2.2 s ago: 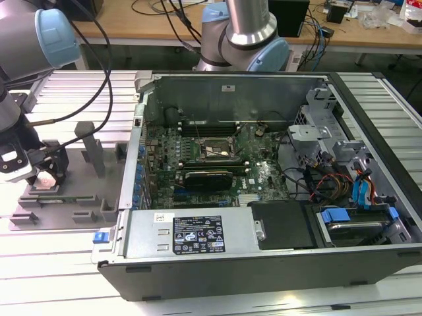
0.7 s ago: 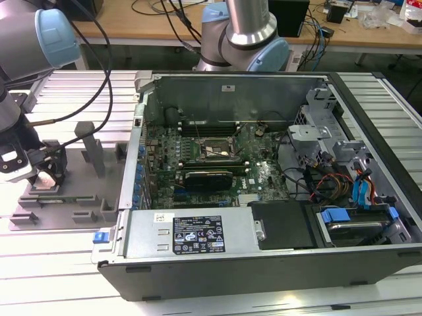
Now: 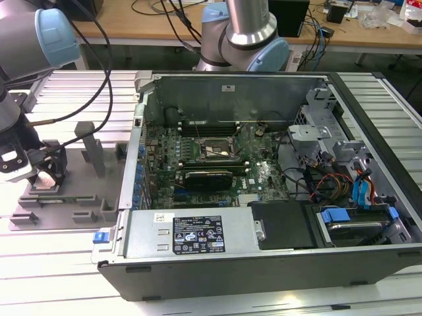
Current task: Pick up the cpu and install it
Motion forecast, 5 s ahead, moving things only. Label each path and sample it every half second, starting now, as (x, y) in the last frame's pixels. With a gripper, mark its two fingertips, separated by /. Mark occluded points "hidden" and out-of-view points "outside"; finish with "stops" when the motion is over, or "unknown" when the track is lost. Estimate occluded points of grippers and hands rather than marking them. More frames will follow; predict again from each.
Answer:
silver square CPU: (45, 180) (43, 177) (41, 174) (38, 171) (36, 168) (33, 165) (29, 160) (25, 155) (22, 150) (18, 145) (15, 140)
gripper: (63, 183)/(42, 184) (61, 180)/(40, 181) (59, 178)/(37, 178) (57, 174)/(35, 175) (56, 173)/(34, 174) (53, 169)/(30, 169) (50, 164)/(27, 165) (47, 160)/(23, 160) (44, 155)/(19, 155) (41, 151)/(16, 151) (39, 147)/(13, 148)

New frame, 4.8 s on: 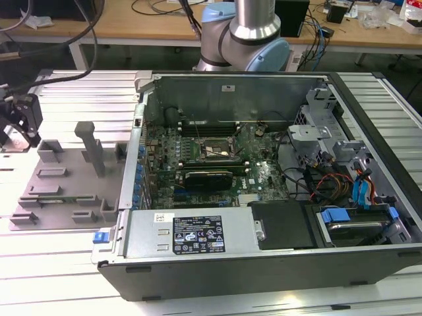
silver square CPU: (17, 142) (12, 136) (8, 131) (4, 125) (1, 114) hidden hidden (0, 100) (2, 100) (4, 101) (8, 101)
gripper: (40, 149)/(15, 149) (36, 144)/(11, 145) (33, 139)/(7, 140) (28, 131)/(1, 132) (22, 122)/outside (14, 111)/outside (14, 110)/outside (18, 110)/outside (24, 110)/outside (31, 110)/(2, 111) (35, 110)/(6, 111)

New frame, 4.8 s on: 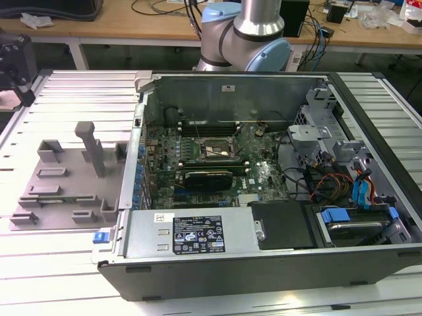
silver square CPU: (6, 101) (12, 101) (18, 101) (23, 101) (29, 101) (36, 101) (42, 101) (55, 101) (67, 101) (79, 101) (90, 101)
gripper: (33, 110)/(4, 111) (38, 110)/(9, 111) (43, 110)/(14, 110) (48, 110)/(19, 110) (54, 109)/(26, 110) (61, 109)/(32, 110) (67, 109)/(39, 110) (79, 109)/(50, 110) (90, 109)/(62, 110) (99, 109)/(71, 110) (111, 109)/(83, 110)

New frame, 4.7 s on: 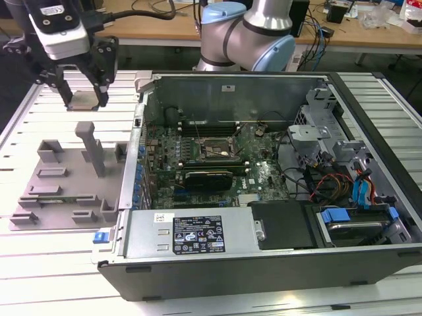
silver square CPU: (84, 101) (94, 101) (105, 101) (121, 101) (142, 100) (157, 100) (172, 100) (188, 100) (204, 100) (220, 100) (228, 100)
gripper: (105, 109)/(76, 110) (115, 109)/(87, 109) (124, 109)/(96, 109) (138, 108)/(110, 109) (159, 108)/(132, 109) (177, 108)/(150, 109) (192, 108)/(165, 108) (207, 107)/(180, 108) (224, 107)/(197, 108) (232, 107)/(205, 108) (241, 107)/(214, 108)

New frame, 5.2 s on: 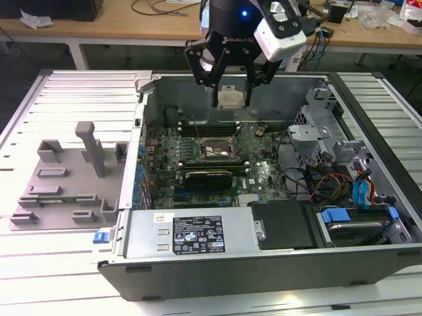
silver square CPU: (231, 100) (240, 100) (246, 100) (247, 98) (244, 100) (237, 101) (228, 105) (225, 109) (223, 113) stops
gripper: (243, 107)/(216, 107) (254, 106)/(228, 107) (260, 106)/(234, 107) (259, 104)/(233, 105) (255, 107)/(231, 108) (249, 106)/(226, 107) (239, 108)/(217, 109) (235, 114)/(213, 115) (234, 118)/(212, 120) stops

